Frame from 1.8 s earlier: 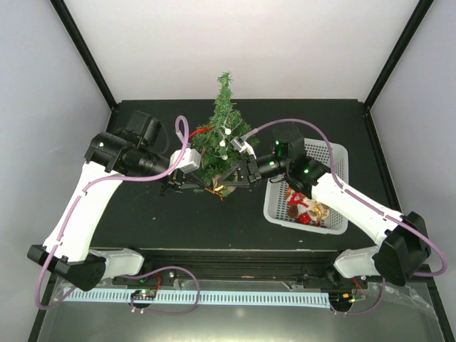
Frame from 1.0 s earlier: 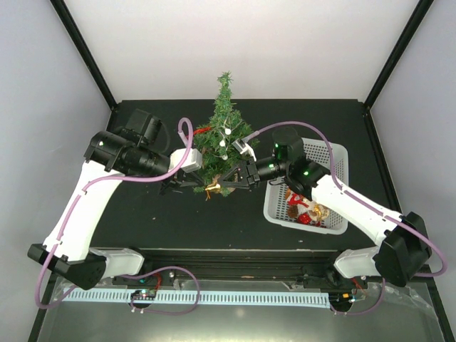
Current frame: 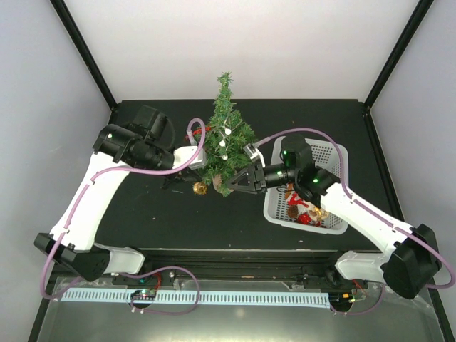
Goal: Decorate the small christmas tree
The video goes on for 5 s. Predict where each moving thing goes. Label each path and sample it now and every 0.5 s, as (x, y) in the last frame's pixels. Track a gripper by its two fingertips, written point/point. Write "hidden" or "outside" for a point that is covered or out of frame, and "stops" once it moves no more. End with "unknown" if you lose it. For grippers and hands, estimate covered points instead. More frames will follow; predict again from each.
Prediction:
gold bell ornament: (200, 188) (201, 183) (202, 177) (201, 174) (202, 170) stops
robot's left gripper: (201, 180)/(201, 180) (202, 174)/(202, 174) (203, 169)/(203, 169) (200, 165)/(200, 165) (202, 158)/(202, 158) (202, 153)/(202, 153) (202, 153)/(202, 153) (202, 152)/(202, 152) (203, 157)/(203, 157) (202, 160)/(202, 160) (201, 156)/(202, 159)
robot's right gripper: (227, 184)/(229, 186) (231, 191)/(233, 193) stops

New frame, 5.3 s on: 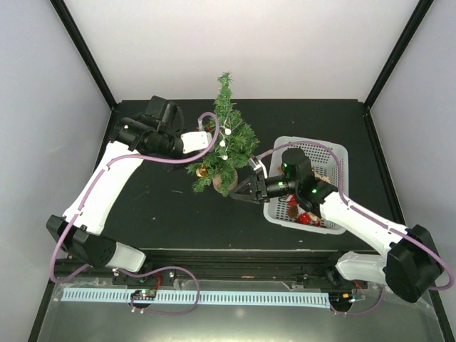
gold berry sprig: hidden hidden hidden hidden hidden (318, 211) (318, 211) (318, 211) (318, 211) (309, 214) (310, 208)
wooden snowman ornament: hidden hidden hidden hidden hidden (315, 205) (315, 205) (315, 205) (315, 205) (309, 210) (308, 196)
red gift box ornament: (304, 219) (304, 219) (304, 219) (304, 219) (304, 219) (304, 219) (304, 219) (304, 219) (304, 219) (296, 218) (291, 217)
brown pine cone: (292, 212) (292, 212) (292, 212) (292, 212) (292, 212) (292, 212) (292, 212) (292, 212) (292, 212) (286, 212) (281, 211)
red reindeer ornament: (296, 199) (296, 199) (296, 199) (296, 199) (296, 199) (296, 199) (296, 199) (296, 199) (296, 199) (290, 201) (286, 199)
robot's left gripper: (201, 153)/(202, 161) (199, 150)/(201, 161) (197, 147)/(199, 159) (195, 145)/(197, 157) (188, 146)/(191, 159) (172, 159)/(176, 172) (182, 171)/(186, 183) (182, 172)/(186, 183) stops
robot's right gripper: (230, 193)/(233, 196) (230, 194)/(233, 196) (229, 193)/(232, 196) (229, 193)/(232, 196) (230, 194)/(232, 196) (261, 181)/(266, 182) (292, 167)/(301, 171) (313, 171)/(322, 176) (311, 185)/(326, 192) (303, 201)/(316, 207) (305, 200)/(305, 200)

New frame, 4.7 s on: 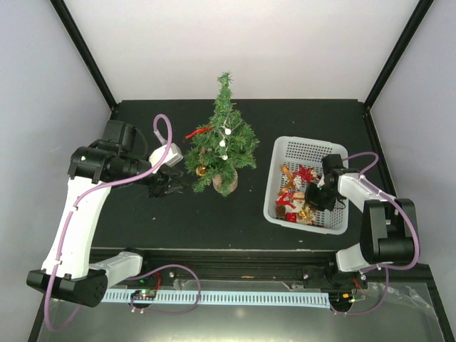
gold berry sprig: (305, 213) (314, 204) (319, 199) (319, 199) (319, 199) (319, 199) (319, 201) (319, 201) (318, 200) (300, 168) (281, 135)
wooden snowman ornament: (304, 208) (312, 186) (316, 175) (316, 178) (318, 183) (319, 182) (319, 181) (319, 181) (319, 181) (319, 188) (320, 195)
red reindeer ornament: (286, 202) (287, 196) (288, 193) stops
robot's right gripper: (305, 204)/(308, 206) (308, 182)/(308, 182) (321, 163)/(321, 163) (319, 167)/(322, 169) (309, 176)/(321, 181) (310, 192)/(322, 197) (317, 201)/(328, 206) (321, 200)/(325, 201) (324, 199)/(325, 199) (323, 178)/(325, 179) (298, 135)/(300, 136)

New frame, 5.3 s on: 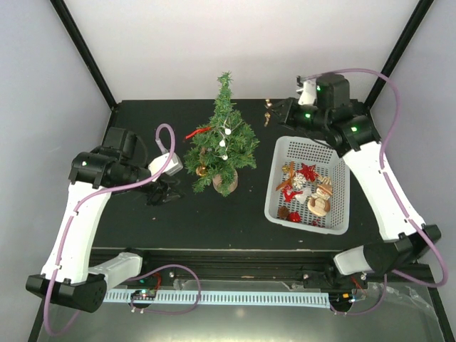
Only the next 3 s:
gold berry sprig: (268, 113) (243, 114) (238, 124) stops
robot's left gripper: (179, 183)/(183, 195) (179, 185)/(183, 197) (179, 185)/(183, 197) (179, 185)/(183, 198) (178, 185)/(182, 198) (171, 183)/(176, 196) (150, 163)/(168, 195)
robot's right gripper: (269, 110)/(271, 111) (241, 111)/(243, 112) (239, 124)/(241, 125) (239, 124)/(244, 126) (248, 125)/(257, 127) (269, 143)/(288, 147) (298, 154)/(327, 156)

